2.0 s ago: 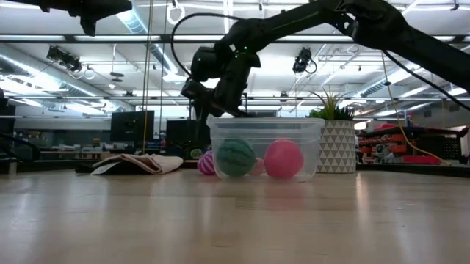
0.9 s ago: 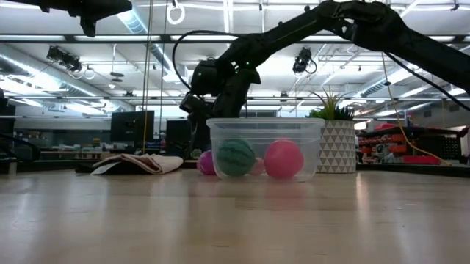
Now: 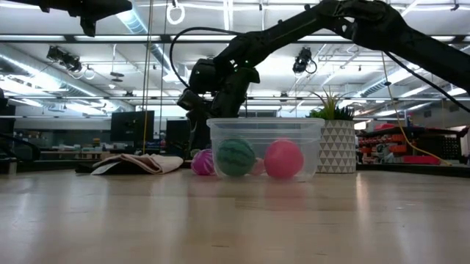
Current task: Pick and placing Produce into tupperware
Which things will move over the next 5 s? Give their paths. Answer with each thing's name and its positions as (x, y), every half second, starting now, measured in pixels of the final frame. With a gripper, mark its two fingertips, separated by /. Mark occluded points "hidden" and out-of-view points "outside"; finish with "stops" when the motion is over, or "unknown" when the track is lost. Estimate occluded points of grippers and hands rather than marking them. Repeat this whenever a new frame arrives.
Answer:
purple striped toy onion: (205, 162) (203, 162) (202, 162) (214, 144) (235, 113) (256, 83) (258, 102) (261, 124) (265, 149) (265, 158) (265, 160)
robot's right gripper: (190, 148)/(217, 162) (193, 151)/(214, 161) (196, 152)/(212, 160) (193, 149)/(209, 159) (191, 120)/(205, 131) (250, 72)/(263, 82) (252, 91)/(266, 97) (255, 107)/(271, 111) (255, 110)/(277, 114) (262, 97)/(272, 101) (232, 22)/(232, 22)

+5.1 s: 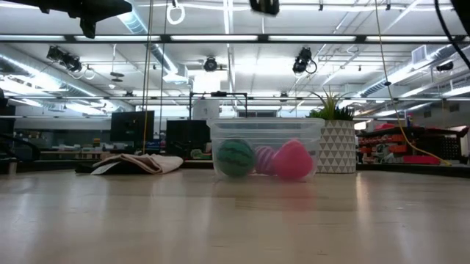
robot's right gripper: outside outside outside outside outside outside outside (369, 25)/(369, 25) (361, 71)/(361, 71) (359, 83)/(359, 84) (361, 57)/(360, 58)

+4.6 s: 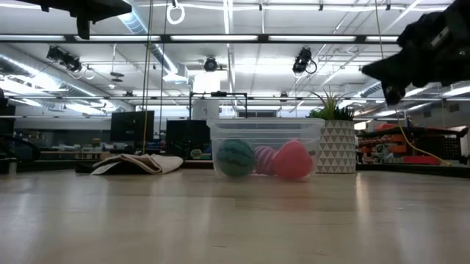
robot's left gripper: (133, 10)/(133, 9) (133, 10)/(133, 9) outside outside outside outside (130, 64)/(130, 64) (127, 83)/(126, 83) stops
robot's right gripper: (361, 73)/(360, 75) (362, 58)/(362, 59) (363, 67)/(362, 68) stops

